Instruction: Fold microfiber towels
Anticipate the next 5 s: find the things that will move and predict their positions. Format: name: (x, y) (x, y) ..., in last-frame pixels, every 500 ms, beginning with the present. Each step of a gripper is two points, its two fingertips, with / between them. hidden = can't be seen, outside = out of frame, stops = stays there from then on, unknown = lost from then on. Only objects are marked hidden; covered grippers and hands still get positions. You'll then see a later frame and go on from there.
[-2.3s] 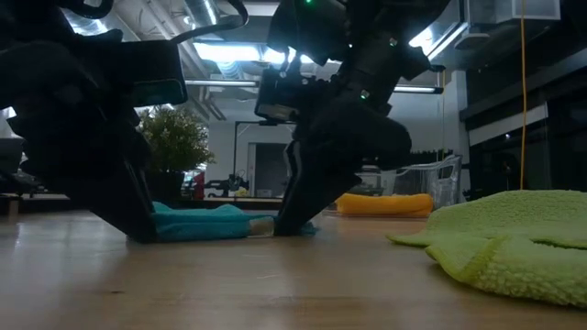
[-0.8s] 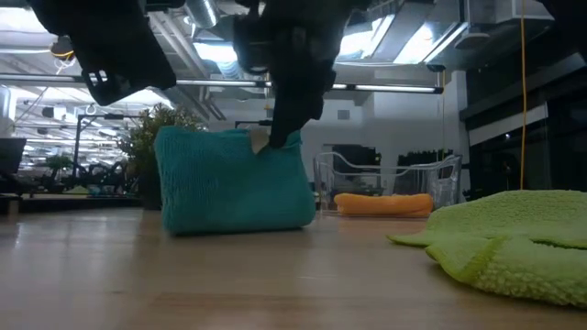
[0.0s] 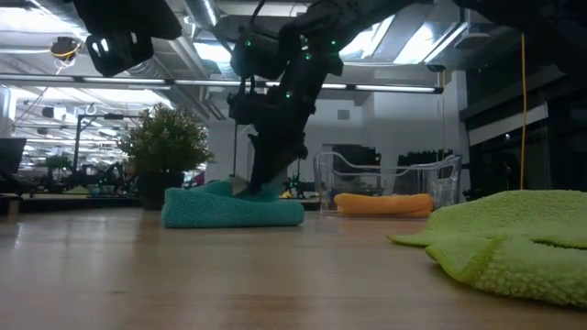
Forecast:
teal microfiber towel: (233, 206) (230, 205) (230, 210) (230, 212) (230, 212) (232, 212) (224, 216) (205, 217) stops
robot's left gripper: (176, 33)/(176, 33) (172, 40)/(172, 40) (165, 53)/(165, 53) (173, 60)/(173, 60) (220, 135)/(222, 132) (221, 198)/(229, 195) (199, 233)/(202, 230) (187, 157)/(185, 147) (171, 165)/(168, 162) (154, 171)/(144, 168) (148, 222)/(141, 223)
robot's right gripper: (255, 191)/(255, 191) (247, 185)/(251, 187) (242, 137)/(253, 144) (332, 42)/(328, 58) (398, 27)/(398, 42) (408, 63)/(412, 79) (385, 97)/(384, 117) (372, 91)/(365, 112) (301, 125)/(297, 140) (276, 182)/(270, 187) (290, 199)/(275, 198)

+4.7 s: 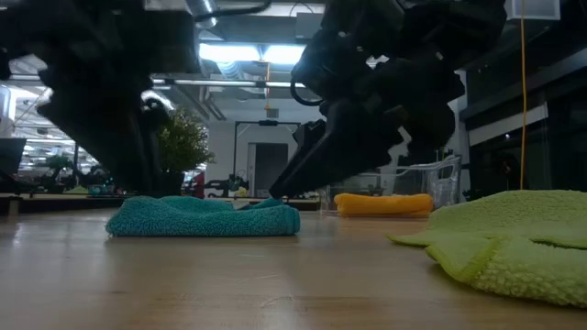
robot's left gripper: (154, 196)/(144, 195) (149, 220)/(141, 221) (160, 208)/(153, 207) (162, 201)/(155, 198) (140, 215)/(128, 219) (131, 231)/(122, 233) (131, 231)/(123, 233) (131, 231)/(123, 233) (131, 232)/(123, 233) (120, 235)/(111, 235) (132, 232)/(121, 233)
robot's right gripper: (285, 193)/(272, 194) (291, 199)/(276, 198) (284, 213)/(273, 208) (290, 236)/(281, 229) (294, 242)/(286, 235) (294, 243)/(287, 236) (290, 234)/(285, 229) (279, 210)/(274, 208) (279, 215)/(273, 211) (286, 257)/(282, 249) (288, 259)/(284, 252)

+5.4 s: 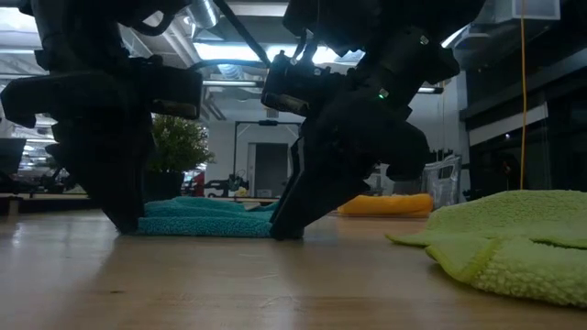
teal microfiber towel: (210, 219) (210, 219) (212, 218) (221, 214) (229, 197) (226, 192) (223, 188) (224, 182) (225, 177) (222, 187) (220, 198)
robot's left gripper: (135, 230)/(128, 233) (135, 230)/(130, 232) (132, 231)/(132, 231) (127, 220)/(127, 220) (149, 160)/(149, 160) (146, 154)/(146, 154) (156, 158)/(156, 158) (148, 137)/(148, 137) (152, 126)/(152, 126) (167, 144)/(167, 144) (161, 162)/(161, 162)
robot's right gripper: (287, 258)/(284, 251) (286, 256)/(284, 251) (285, 254)/(285, 253) (301, 225)/(301, 225) (309, 203)/(309, 203) (291, 162)/(291, 162) (284, 164)/(284, 164) (291, 153)/(291, 153) (293, 146)/(293, 146) (289, 163)/(289, 163) (279, 186)/(279, 186)

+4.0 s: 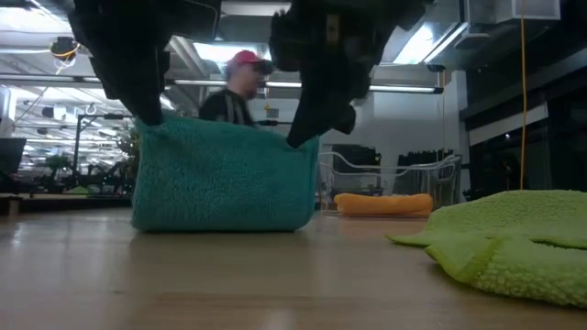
teal microfiber towel: (225, 177) (222, 187) (220, 198) (217, 208) stops
robot's left gripper: (152, 126)/(152, 126) (167, 144)/(167, 144) (161, 162)/(161, 162) (149, 189)/(149, 189) (142, 212)/(145, 213) (120, 212)/(126, 214) (155, 152)/(163, 143) (201, 199)/(207, 201) (198, 218)/(204, 221) (205, 192)/(212, 191) (172, 100)/(176, 90)
robot's right gripper: (293, 146)/(293, 146) (289, 163)/(289, 163) (279, 186)/(279, 186) (262, 201)/(262, 201) (258, 210)/(260, 211) (259, 206)/(261, 207) (252, 196)/(254, 198) (253, 197)/(255, 198) (249, 188)/(260, 195) (271, 141)/(279, 153) (284, 103)/(279, 118)

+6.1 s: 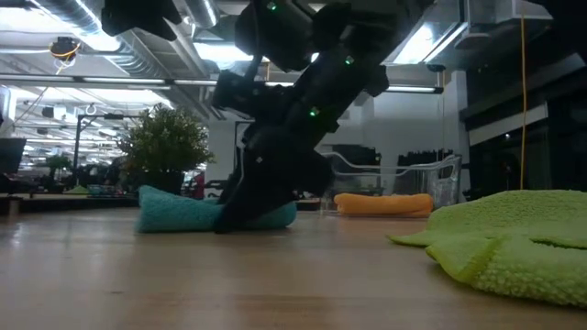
teal microfiber towel: (216, 211) (214, 210) (249, 180) (285, 150) (329, 158) (373, 165) (379, 175) (376, 184) (375, 186) stops
robot's left gripper: (176, 39)/(180, 25) (175, 39)/(179, 25) (172, 50)/(176, 38) (175, 61)/(179, 50) stops
robot's right gripper: (223, 249)/(223, 226) (223, 238)/(227, 224) (233, 232)/(234, 231) (281, 144)/(282, 144) (365, 93)/(365, 92) (374, 156)/(375, 155) (375, 171)/(376, 170) (373, 172)/(375, 168) (350, 124)/(362, 129) (361, 176)/(377, 180) (363, 187)/(379, 191)

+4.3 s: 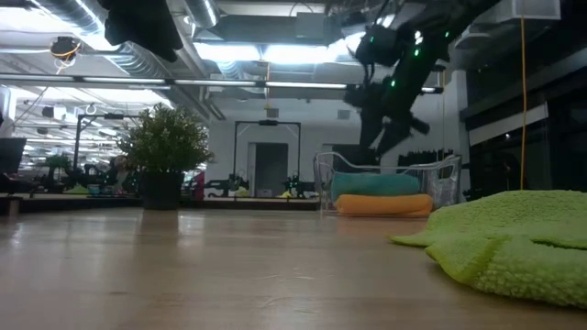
robot's left gripper: (176, 61)/(181, 50) (176, 60)/(181, 50) (176, 61)/(180, 50) (176, 61)/(180, 50) (174, 62)/(177, 53) (175, 62)/(179, 53) (175, 62)/(179, 53) (176, 62)/(180, 52) (182, 58)/(187, 47) (187, 56)/(193, 46) (219, 24)/(226, 7)
robot's right gripper: (361, 153)/(376, 158) (365, 194)/(382, 197) (357, 161)/(373, 164) (358, 202)/(375, 203) (369, 175)/(385, 177) (370, 204)/(387, 204) (369, 172)/(385, 174) (368, 70)/(380, 88) (403, 11)/(404, 40) outside/(416, 28) outside/(445, 8)

